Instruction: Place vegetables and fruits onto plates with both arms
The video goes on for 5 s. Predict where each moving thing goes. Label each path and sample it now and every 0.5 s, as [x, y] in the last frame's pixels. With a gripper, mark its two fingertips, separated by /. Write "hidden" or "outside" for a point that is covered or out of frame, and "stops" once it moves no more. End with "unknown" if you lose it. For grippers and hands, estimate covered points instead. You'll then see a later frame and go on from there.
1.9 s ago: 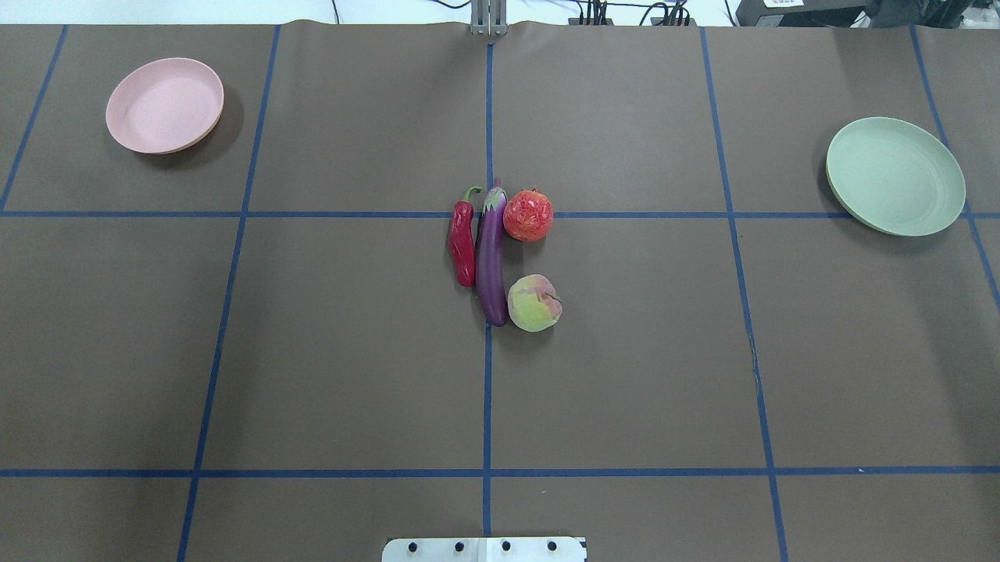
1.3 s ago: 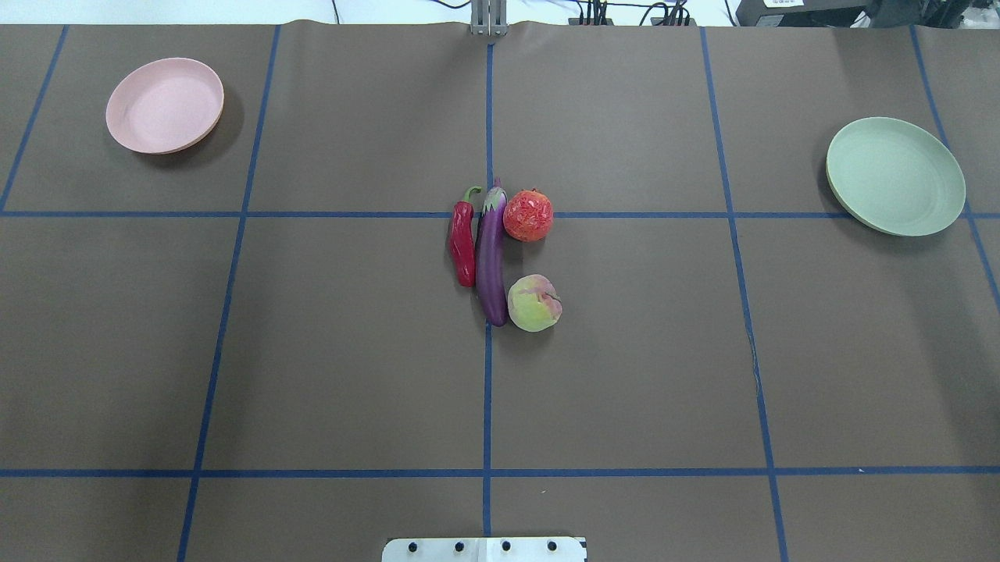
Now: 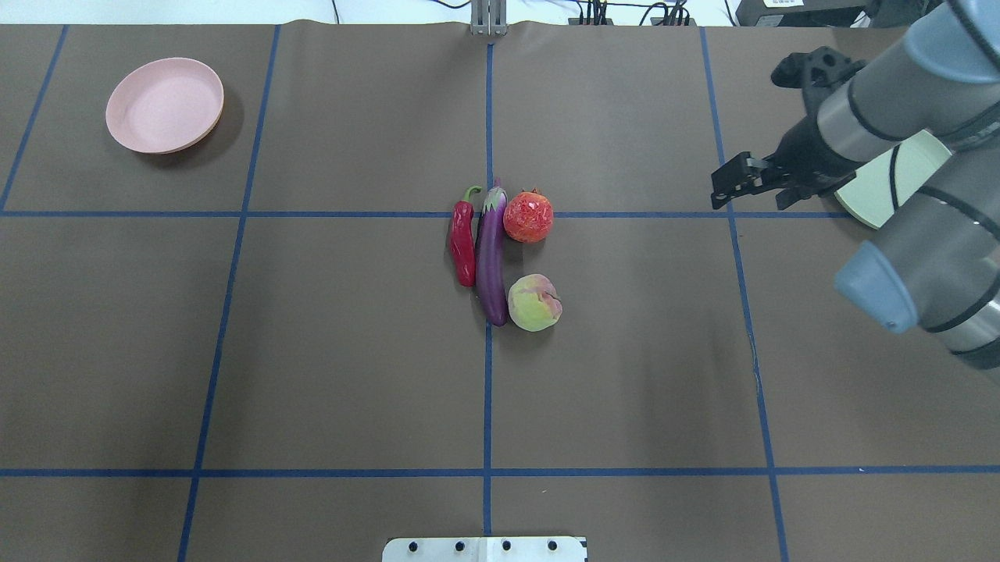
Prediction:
yellow-green peach: [534, 303] [534, 303] [534, 303] [534, 303] [534, 298] [560, 256] [646, 180] [828, 120] [926, 138] [922, 173] [912, 189]
robot's right gripper: [643, 224]/[704, 223] [516, 274]/[578, 269] [504, 298]/[563, 290] [504, 305]/[561, 294] [513, 302]/[556, 293] [524, 261]/[571, 254] [633, 171]/[680, 159] [807, 119]/[845, 104] [911, 141]/[943, 126] [920, 151]/[963, 134] [842, 114]/[893, 108]

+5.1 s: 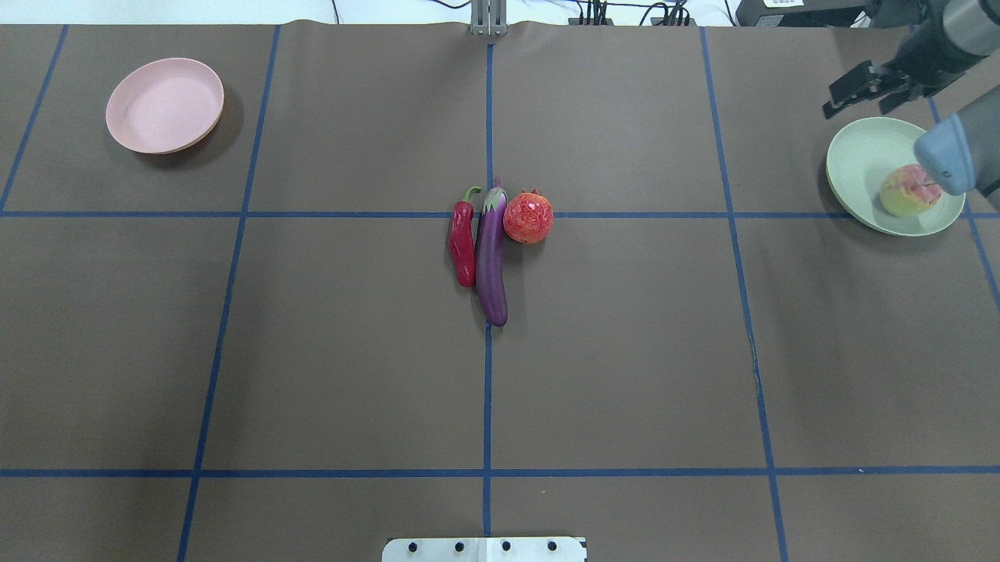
red pomegranate: [528, 215] [528, 215] [528, 215] [528, 215] [528, 215] [528, 215] [538, 206] [672, 172] [847, 140] [892, 141] [870, 153]
robot's right gripper: [823, 115]/[875, 111] [641, 155]/[699, 159] [508, 203]/[568, 205] [493, 212]/[551, 208] [502, 215]/[557, 209] [503, 219]/[554, 214] [516, 208]/[560, 205] [648, 175]/[693, 167] [830, 146]/[871, 131] [890, 149]/[927, 134] [888, 145]/[936, 129]

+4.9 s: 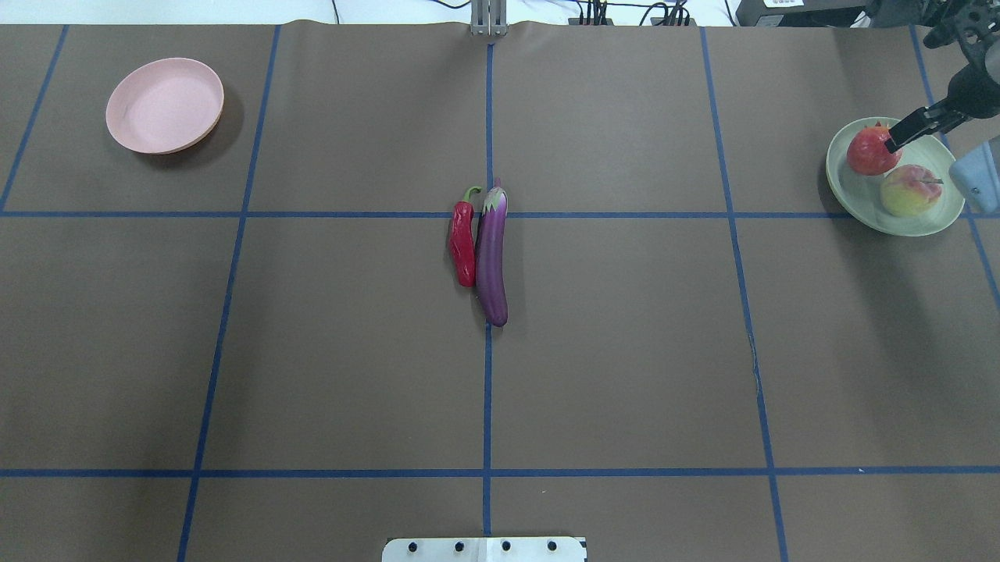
robot's left gripper: outside outside outside outside [126, 161]/[184, 162] [322, 192]/[378, 186] [400, 215]/[454, 210] [420, 224]/[474, 219] [426, 230]/[472, 225] [428, 233]/[474, 229] [444, 236]/[461, 234]
robot's right gripper: [888, 147]/[934, 131] [933, 119]/[984, 107] outside outside outside outside outside stops

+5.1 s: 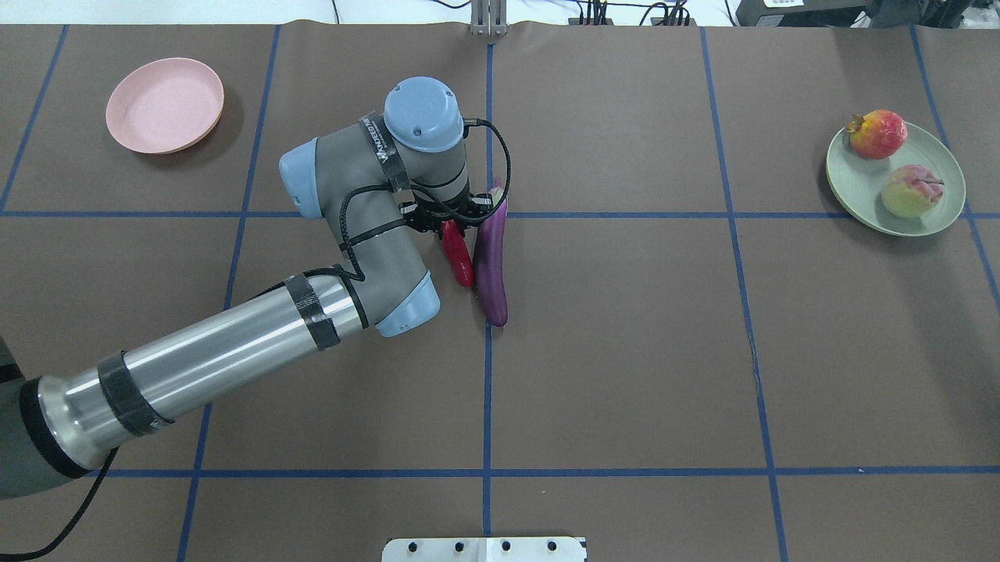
red chili pepper: [455, 242] [386, 172] [313, 120] [230, 109] [146, 99] stops
purple eggplant: [491, 258] [491, 258] [491, 258] [491, 258] [491, 258] [491, 258] [491, 258] [491, 258] [491, 258] [468, 219] [358, 147]
robot's left gripper: [444, 235]/[461, 233] [413, 181]/[431, 181] [291, 97]/[308, 102] [174, 64]/[189, 75] [125, 72]/[156, 94] [194, 73]/[248, 89] [372, 169]/[427, 170] [449, 234]/[504, 229] [471, 256]/[509, 253] [469, 232]/[493, 230] [361, 136]/[384, 141]

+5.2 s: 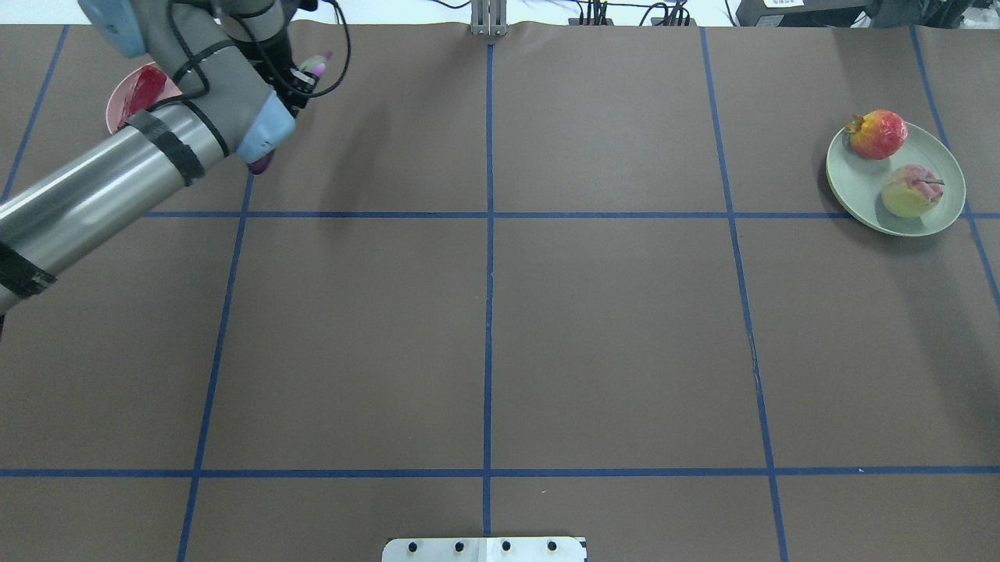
purple eggplant: [283, 112] [190, 100] [157, 96] stops
robot's left gripper: [275, 111]/[297, 119] [158, 95]/[178, 105] [138, 89]/[171, 104] [105, 70]/[158, 86] outside/[25, 83] outside outside outside outside stops

